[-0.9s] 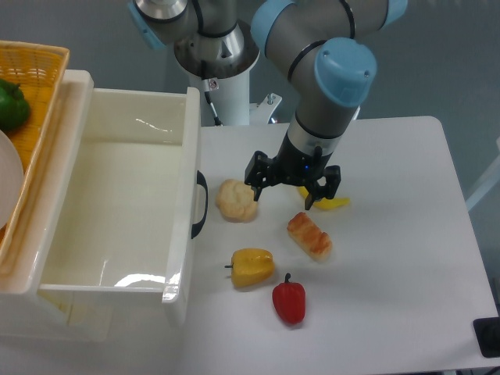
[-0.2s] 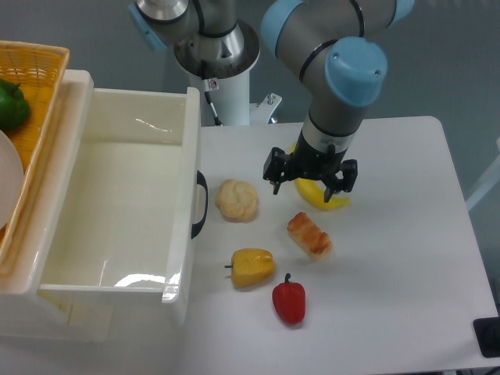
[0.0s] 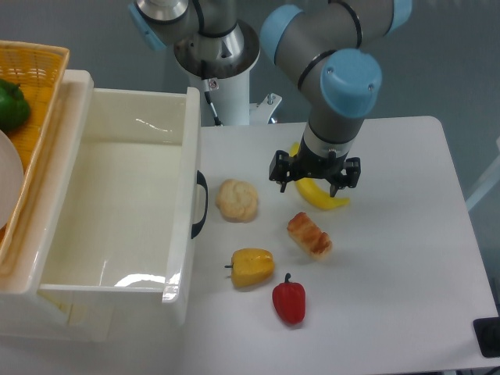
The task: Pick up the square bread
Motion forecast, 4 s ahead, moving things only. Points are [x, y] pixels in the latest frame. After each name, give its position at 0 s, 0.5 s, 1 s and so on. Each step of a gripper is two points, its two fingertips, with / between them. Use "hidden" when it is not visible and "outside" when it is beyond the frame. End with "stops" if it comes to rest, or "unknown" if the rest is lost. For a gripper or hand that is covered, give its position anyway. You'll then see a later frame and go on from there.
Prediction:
toasted square bread: [309, 236] [309, 236] [309, 236] [309, 236] [309, 236] [309, 236] [309, 237] [316, 241] [317, 245]
gripper: [332, 190]/[286, 186] [328, 206]/[285, 207] [332, 219]/[292, 223] [342, 230]/[303, 236] [339, 231]/[301, 239] [334, 233]/[301, 240] [325, 236]/[301, 241] [324, 241]/[314, 243] [327, 245]/[315, 246]

